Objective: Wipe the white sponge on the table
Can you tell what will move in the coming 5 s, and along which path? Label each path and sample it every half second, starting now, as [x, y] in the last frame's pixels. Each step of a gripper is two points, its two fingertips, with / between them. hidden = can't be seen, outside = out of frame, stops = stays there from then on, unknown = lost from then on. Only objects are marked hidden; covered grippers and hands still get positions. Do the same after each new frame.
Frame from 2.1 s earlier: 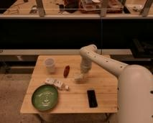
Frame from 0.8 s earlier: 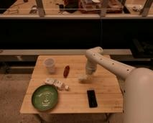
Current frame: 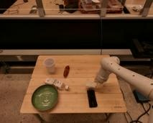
white sponge: [92, 85] [100, 80] [100, 71] [95, 73] [90, 76] [85, 78] [82, 80] [82, 81] [83, 82] [83, 83] [84, 84]
robot's right gripper: [95, 85]/[95, 84] [104, 80]/[103, 79] [103, 73]/[103, 72] [97, 70]/[96, 69] [90, 74]/[90, 73] [89, 75]/[88, 74] [83, 80]/[83, 78] [79, 80]/[79, 79] [88, 80]/[87, 79] [92, 81]/[91, 79] [83, 78]/[82, 77]

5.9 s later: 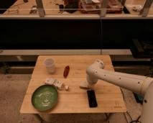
white sponge: [85, 85] [90, 82] [99, 74] [101, 69] [96, 68] [88, 71] [84, 76] [86, 82] [96, 81] [100, 75] [97, 70]
robot's right gripper: [88, 84]/[88, 83] [93, 83]/[93, 82] [105, 76]/[105, 75] [105, 69]/[105, 68] [99, 70]/[99, 69] [89, 69]/[89, 68] [87, 75]/[86, 74] [89, 81]/[89, 80] [100, 81]/[99, 80] [105, 77]/[105, 75] [102, 69]/[102, 68]

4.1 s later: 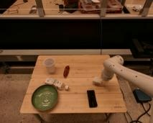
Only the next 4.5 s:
white sponge: [98, 81] [100, 74] [95, 69] [90, 68] [86, 68] [86, 70] [85, 73] [81, 84] [83, 89] [95, 85]
robot's right gripper: [102, 81]/[101, 79] [105, 75]/[104, 74] [101, 69]/[101, 68] [92, 70]/[92, 69] [90, 70]/[90, 69] [90, 71]/[89, 70] [89, 73]/[88, 72] [85, 82]/[84, 81] [88, 88]/[87, 87] [100, 85]/[99, 84]

